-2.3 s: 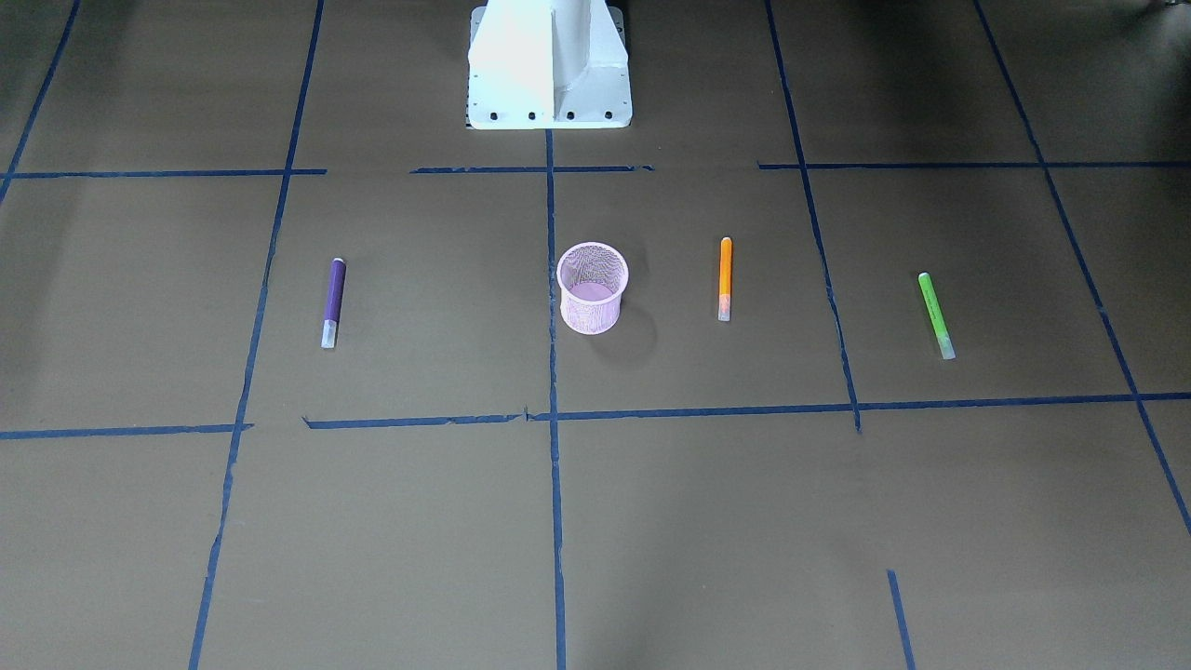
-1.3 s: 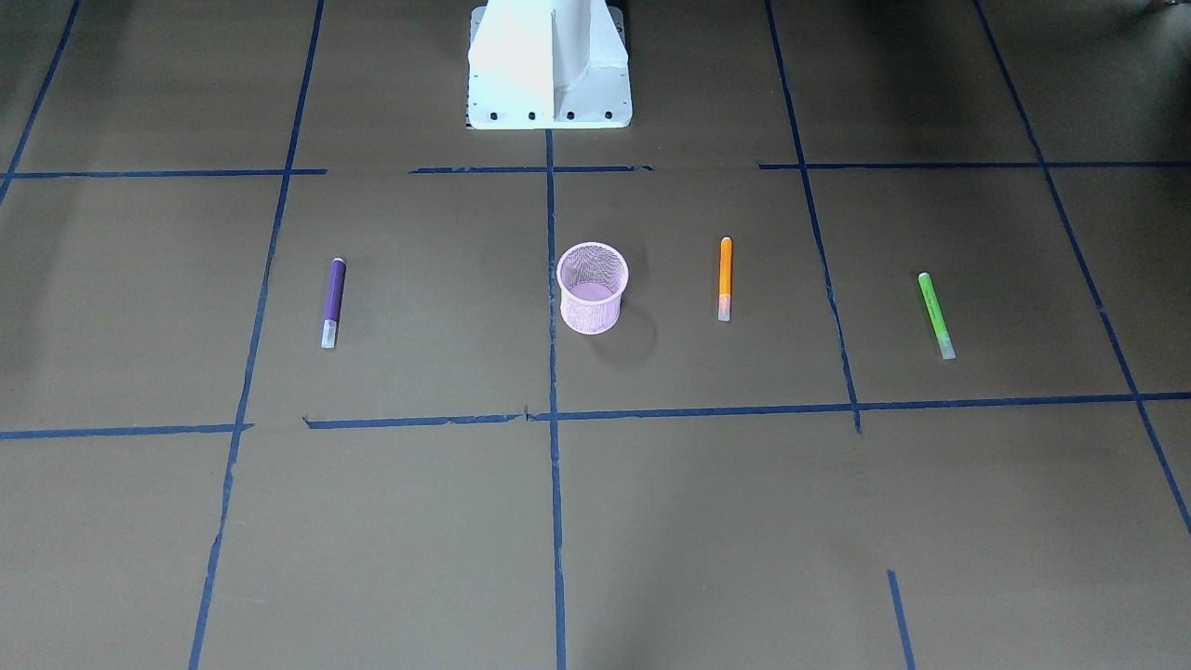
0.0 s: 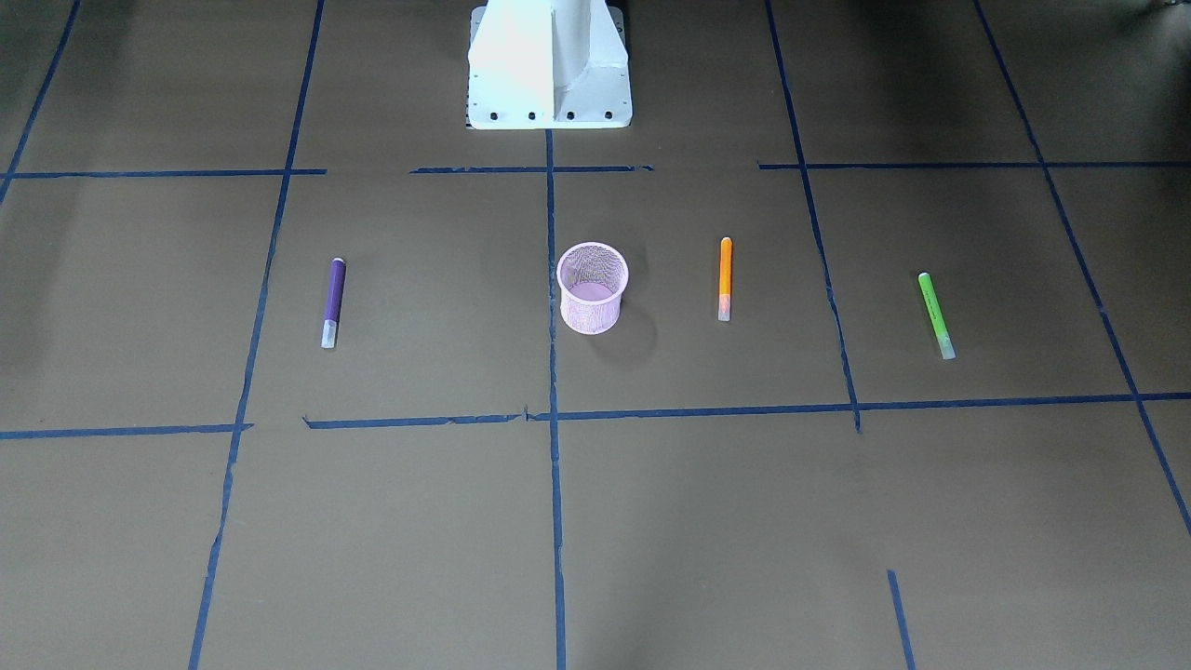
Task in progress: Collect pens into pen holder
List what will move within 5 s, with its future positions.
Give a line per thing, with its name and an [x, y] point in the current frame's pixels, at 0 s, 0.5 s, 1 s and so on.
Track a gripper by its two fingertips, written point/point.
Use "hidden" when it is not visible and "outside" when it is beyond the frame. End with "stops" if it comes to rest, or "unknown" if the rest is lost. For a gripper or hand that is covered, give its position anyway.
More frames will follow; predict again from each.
green highlighter pen: [936, 314] [936, 314] [936, 314] [936, 314] [936, 314] [936, 314] [938, 314] [922, 312] [878, 294] [783, 260] [699, 258]
robot's left gripper: outside outside/[1186, 193] [1128, 234]/[1073, 219] [1013, 288]/[957, 275] [1002, 328]/[948, 322] [969, 322]/[919, 320] [956, 320]/[932, 320] [944, 322]/[933, 322] [894, 308]/[883, 305] [769, 249]/[757, 241] [665, 236]/[654, 226]

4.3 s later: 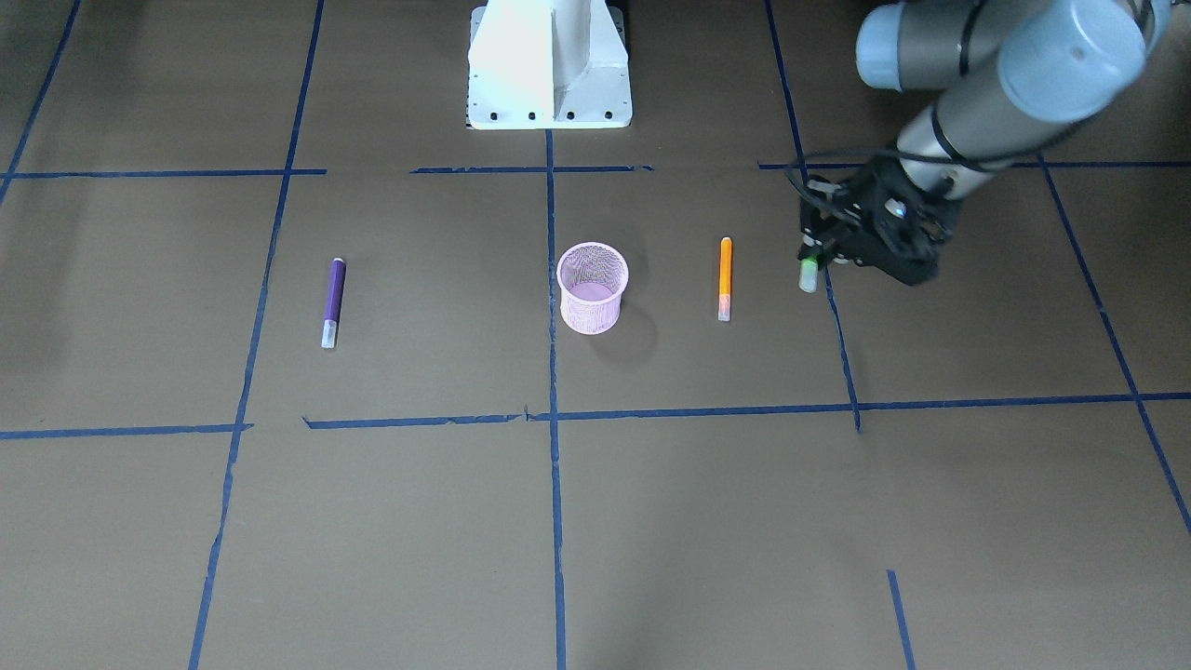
green highlighter pen: [811, 261] [727, 258] [642, 256] [586, 261] [590, 272] [590, 280] stops
robot's left gripper: [819, 266]/[807, 260] [693, 233]/[682, 223] [615, 249]/[605, 239] [588, 268]/[579, 259] [586, 269]/[577, 261] [599, 276]/[564, 245] [622, 277]/[571, 235] [724, 318]/[664, 283] [831, 339]/[766, 308] [868, 331]/[803, 304] [869, 329]/[803, 302]

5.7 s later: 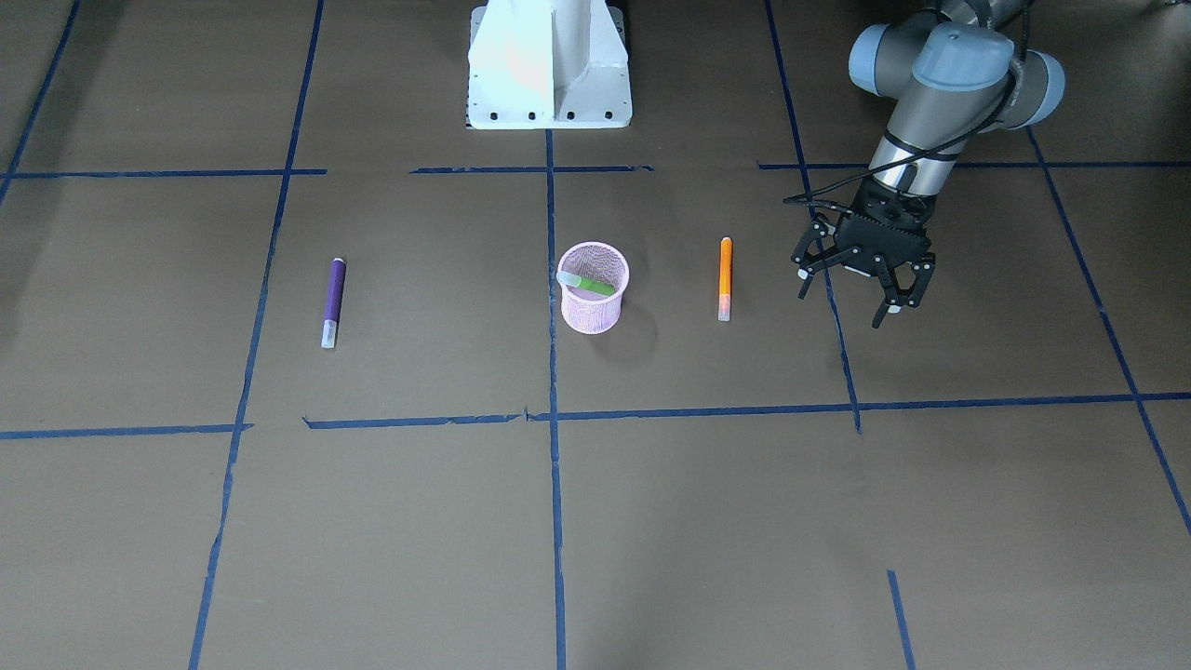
yellow highlighter pen: hidden hidden hidden [35, 298] [202, 286] [368, 274] [442, 252] [515, 231] [553, 242] [573, 271] [586, 290]
robot's left gripper: [871, 324]/[804, 298] [872, 321]/[804, 294] [863, 310]/[798, 282] [860, 308]/[794, 279] [847, 314]/[781, 284] [818, 315]/[748, 291] stops
robot's right gripper: outside outside outside [49, 310]/[33, 316] [221, 311]/[206, 316] [372, 277]/[357, 283] [498, 227]/[483, 231] [546, 218]/[532, 222] [566, 224]/[552, 228] [598, 238]/[583, 242] [622, 235]/[580, 246]

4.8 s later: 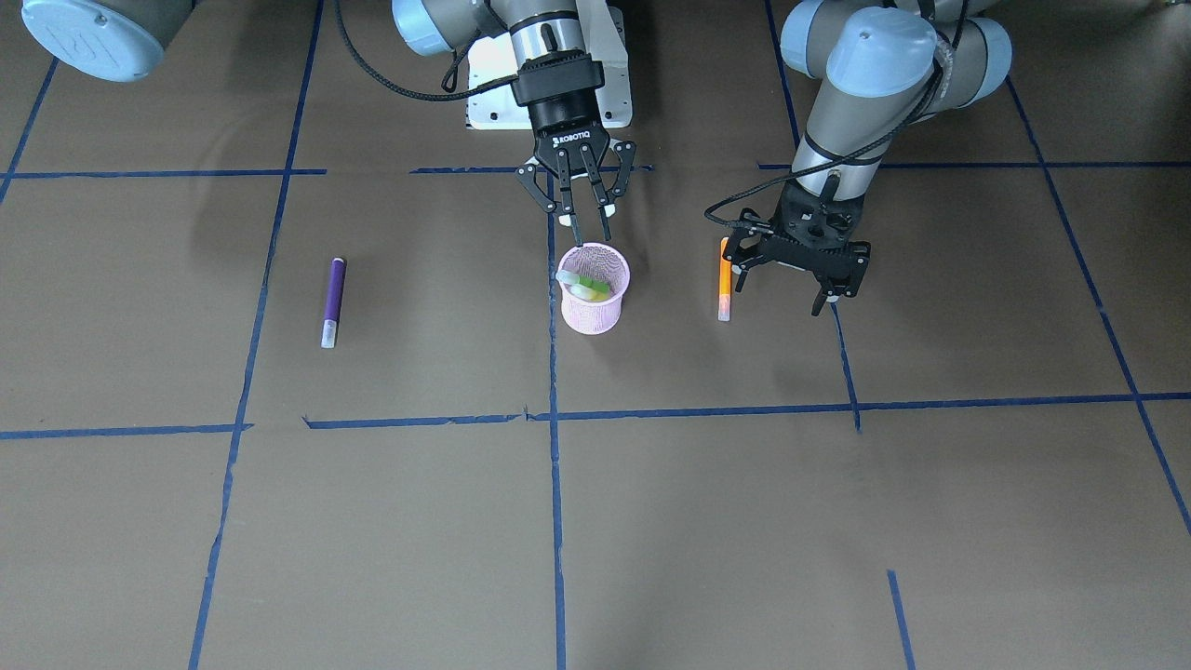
orange highlighter pen: [724, 279] [724, 279] [724, 279] [724, 279] [724, 279] [724, 279] [724, 279] [721, 277] [704, 272] [663, 263] [622, 253]
robot's left gripper: [811, 310]/[742, 289] [803, 310]/[736, 289] [777, 306]/[715, 286] [768, 284]/[708, 267] [763, 294]/[704, 278] [762, 303]/[705, 288] [741, 300]/[720, 295] [730, 299]/[719, 296] [707, 289]/[695, 285] [659, 271]/[646, 266] [622, 269]/[610, 262]
robot's right gripper: [612, 240]/[585, 246] [641, 219]/[573, 241] [586, 208]/[510, 234] [484, 224]/[406, 242] [444, 229]/[365, 242] stops

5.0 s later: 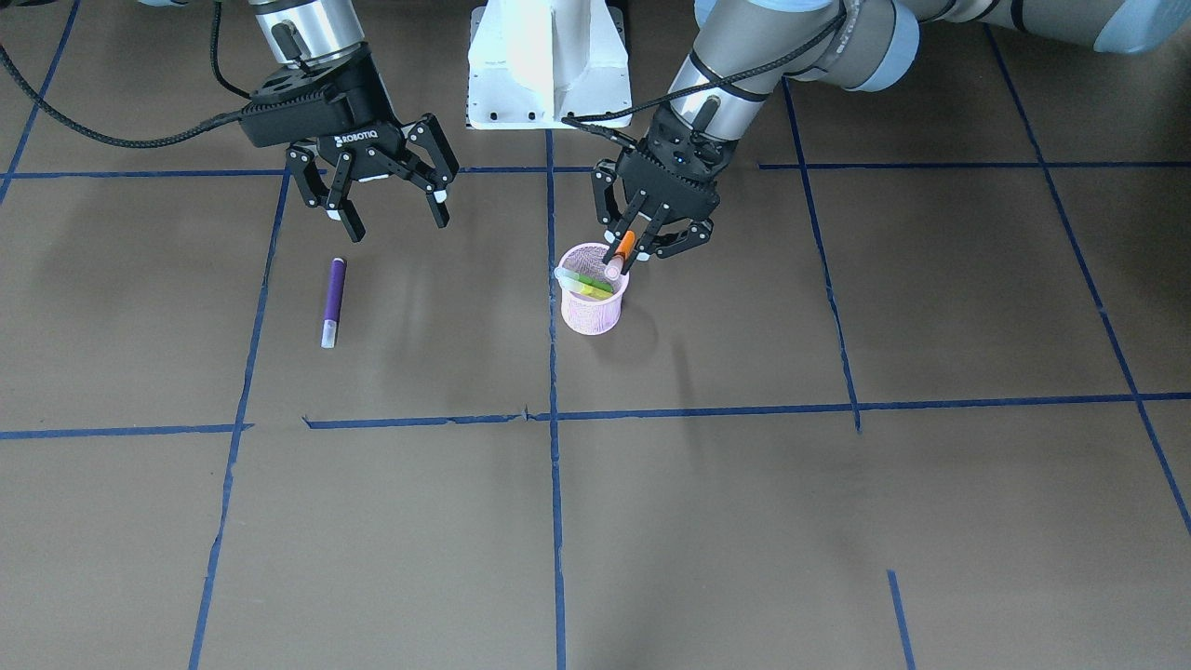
orange highlighter pen: [622, 253] [597, 255] [582, 263] [587, 282] [588, 290] stops
robot's left gripper: [622, 269]/[610, 262] [581, 264]/[569, 256] [584, 271]/[572, 263] [598, 278]/[582, 269] [635, 284]/[573, 245] [716, 309]/[646, 276] [830, 294]/[762, 267] [899, 284]/[832, 265] stops
robot's right gripper: [444, 225]/[365, 239] [443, 221]/[364, 236] [441, 221]/[363, 236] [438, 220]/[360, 234] [426, 222]/[348, 236] [334, 249]/[260, 252] [319, 296]/[245, 294] [349, 318]/[281, 320] [351, 324]/[291, 325] [353, 313]/[310, 315] [356, 309]/[315, 310]

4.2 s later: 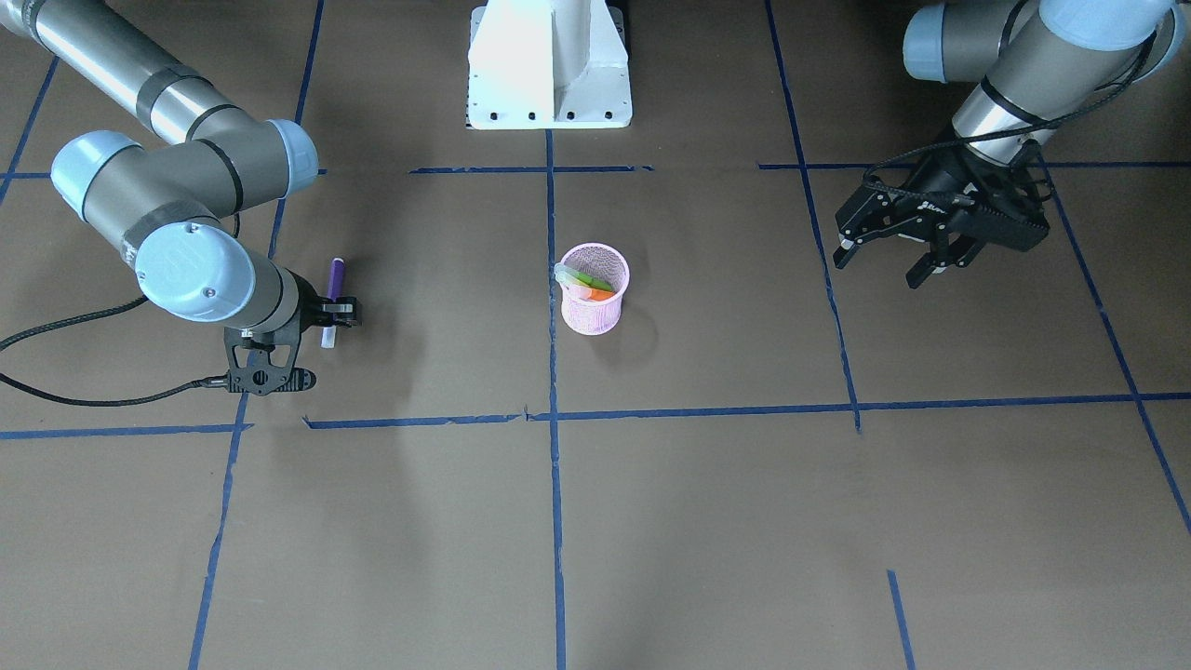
purple highlighter pen: [333, 303] [335, 303] [337, 302] [352, 297] [394, 284] [435, 271] [487, 261] [544, 253] [585, 255] [594, 277] [597, 285]
robot's right gripper: [352, 321]/[297, 323] [355, 311]/[312, 312] [353, 308]/[320, 309] [346, 305]/[335, 306] [374, 289]/[362, 292] [439, 270]/[427, 275] [515, 258]/[504, 264] [565, 238]/[554, 245] [602, 249]/[591, 256] [606, 245]/[575, 262] [605, 233]/[540, 269]

